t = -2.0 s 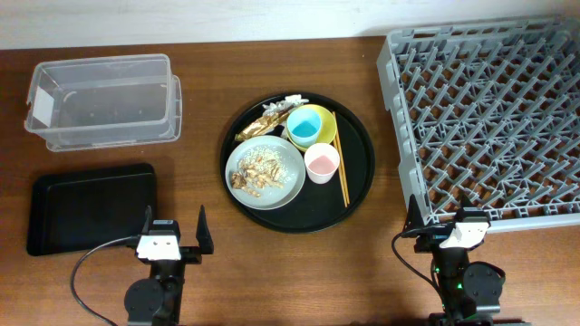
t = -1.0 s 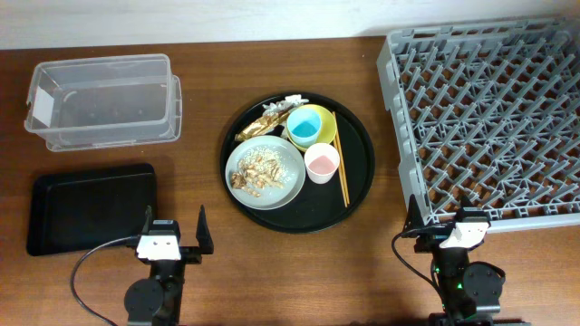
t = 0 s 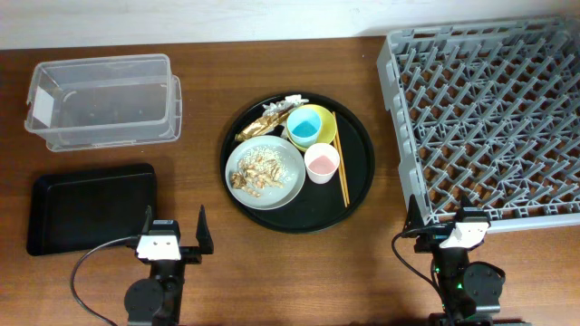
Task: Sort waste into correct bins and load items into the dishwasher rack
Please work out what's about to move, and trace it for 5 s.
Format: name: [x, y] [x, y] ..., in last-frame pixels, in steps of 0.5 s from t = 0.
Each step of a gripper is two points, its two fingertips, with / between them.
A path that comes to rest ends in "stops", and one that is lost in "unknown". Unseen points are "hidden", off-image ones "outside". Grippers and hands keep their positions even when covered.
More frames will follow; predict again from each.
gold foil wrapper: [264, 123] [264, 123] [264, 123] [264, 123] [264, 123] [264, 123] [264, 123] [264, 123] [263, 124] [263, 128] [263, 104]
robot's left gripper: [151, 208]/[201, 208] [227, 216]/[254, 239] [197, 192]/[234, 209] [190, 160]/[234, 154] [209, 128]/[256, 136] [211, 76]/[259, 88] [243, 96]/[269, 104] [258, 106]/[281, 117] [253, 111]/[273, 120] [263, 127]/[265, 128] [262, 104]/[262, 104]

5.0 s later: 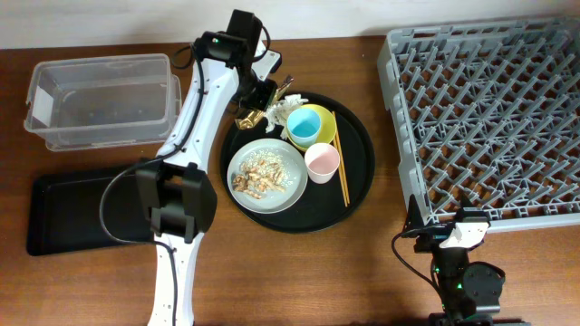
gold foil wrapper: [263, 104] [173, 78] [136, 95] [112, 107] stops
crumpled white napkin: [283, 110] [283, 110] [283, 110] [283, 110] [283, 110] [282, 110] [271, 107] [218, 84] [175, 83] [140, 101] [124, 109]
robot's left gripper: [262, 104]/[262, 104] [161, 67]/[161, 67] [96, 97]/[107, 55] [187, 72]/[211, 57] [255, 106]/[276, 102] [270, 115]/[285, 111] [263, 108]/[263, 108] [207, 80]/[207, 80] [105, 71]/[109, 63] [122, 87]/[147, 59] [215, 94]/[248, 82]

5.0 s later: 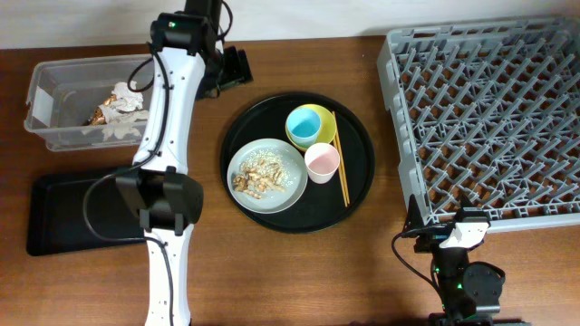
robot's left gripper: [215, 94]/[248, 82] [165, 97]/[201, 81] [101, 144]/[142, 114] [72, 174]/[104, 135] stops
robot's right gripper: [414, 197]/[461, 196] [414, 197]/[461, 196] [414, 197]/[461, 196] [414, 197]/[461, 196] [370, 225]/[397, 202] [397, 220]/[403, 196] [402, 172]/[442, 161] [343, 157]/[391, 139] [292, 153]/[335, 137] [292, 169]/[314, 163] [300, 172]/[305, 171]

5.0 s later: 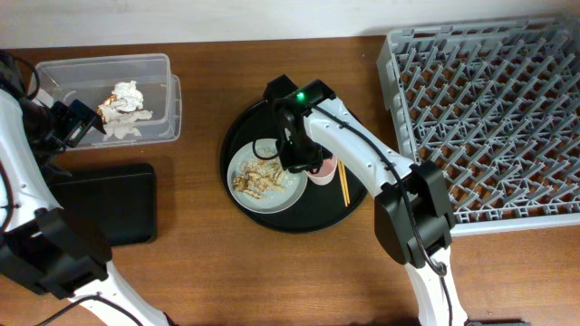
pink cup: [321, 165] [358, 139] [451, 89] [510, 86] [504, 92] [493, 96] [491, 103] [491, 120] [490, 125] stops
robot's right gripper: [300, 172]/[305, 171] [317, 152]/[317, 152] [462, 78]/[462, 78] [511, 75]/[511, 75] [514, 90]/[514, 90] [507, 97]/[507, 97] [505, 107]/[505, 110] [543, 111]/[544, 117] [548, 81]/[552, 84] [506, 100]/[506, 100] [503, 118]/[504, 118]

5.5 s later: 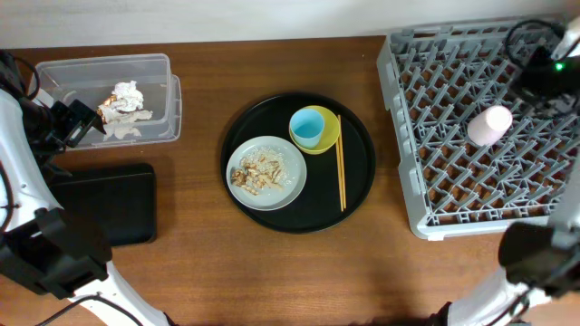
light blue cup: [307, 128] [307, 128] [307, 128] [307, 128] [307, 128] [375, 131] [460, 135] [487, 143] [475, 151] [478, 162] [489, 174]
robot's right gripper: [505, 85]/[511, 88] [350, 86]/[387, 86] [278, 131]/[300, 120] [282, 137]/[295, 130] [295, 138]/[296, 138] [383, 50]/[384, 50] [485, 102]/[486, 102] [503, 136]/[503, 136] [493, 143]/[493, 143] [495, 146]/[495, 146] [526, 150]/[525, 154]

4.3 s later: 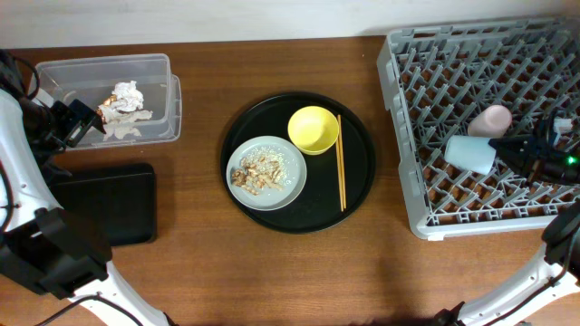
light blue cup: [470, 155] [488, 174] stops
robot's right gripper: [490, 144]/[490, 144] [516, 154]/[516, 157] [556, 136]/[556, 141] [519, 163]/[519, 163] [505, 181]/[505, 181] [504, 174]/[504, 174] [522, 142]/[522, 142] [430, 88]/[470, 101] [314, 129]/[355, 127] [282, 130]/[304, 125] [278, 133]/[295, 130]

